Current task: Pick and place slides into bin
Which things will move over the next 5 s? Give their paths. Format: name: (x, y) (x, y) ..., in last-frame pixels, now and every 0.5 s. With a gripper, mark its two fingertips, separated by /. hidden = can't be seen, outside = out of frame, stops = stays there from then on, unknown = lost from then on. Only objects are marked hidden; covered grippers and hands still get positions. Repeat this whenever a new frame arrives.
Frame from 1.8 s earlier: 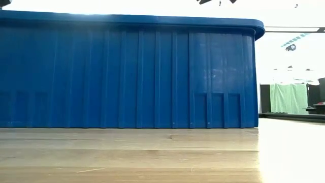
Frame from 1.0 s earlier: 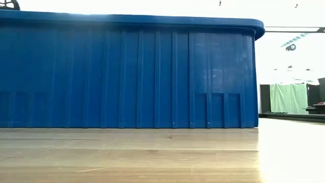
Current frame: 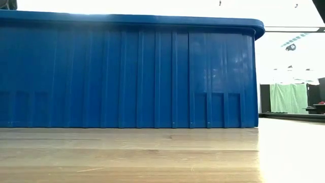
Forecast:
black slide sandals: hidden hidden hidden hidden hidden hidden (114, 1) (135, 2) (133, 0) (134, 2) (136, 2)

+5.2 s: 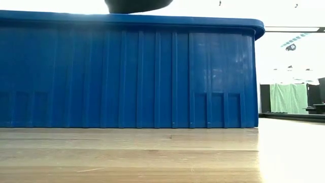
black slide sandals: (137, 2) (135, 0) (134, 1) (132, 2) (128, 3) (121, 1) (133, 1) (130, 3) (127, 4) stops

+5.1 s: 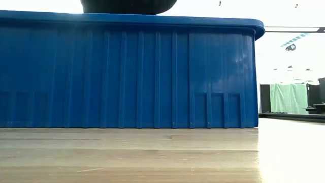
blue plastic bin: (126, 71) (126, 71) (126, 71) (126, 71) (126, 71) (126, 71) (121, 70) (119, 70) (118, 69) stops
left gripper: outside outside outside (99, 33)/(131, 19) (96, 40)/(125, 26) (90, 51)/(116, 36) (64, 51)/(88, 34) (58, 50)/(81, 32) (65, 47)/(88, 29) (74, 47)/(96, 31) (80, 47)/(100, 36)
right gripper: outside outside outside (178, 8)/(183, 11) (181, 7)/(185, 10) (186, 6)/(189, 8) stops

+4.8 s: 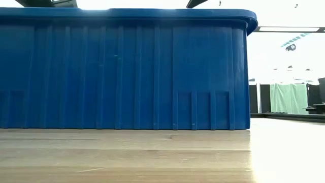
left gripper: (79, 48)/(99, 36) (81, 46)/(102, 36) (76, 33)/(91, 25) (85, 25)/(95, 21) (103, 7)/(106, 6) outside outside outside outside (86, 46)/(91, 46) (91, 49)/(96, 49)

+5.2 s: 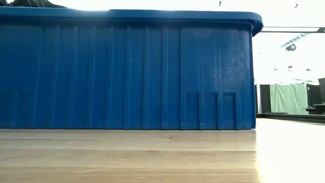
left gripper: (94, 51)/(99, 51) (102, 53)/(107, 53) (102, 53)/(107, 53) (102, 53)/(107, 53) (102, 53)/(107, 53) (93, 53)/(98, 53) stops
right gripper: outside outside outside (245, 22)/(247, 25) (249, 48)/(251, 50) (243, 52)/(246, 54) stops

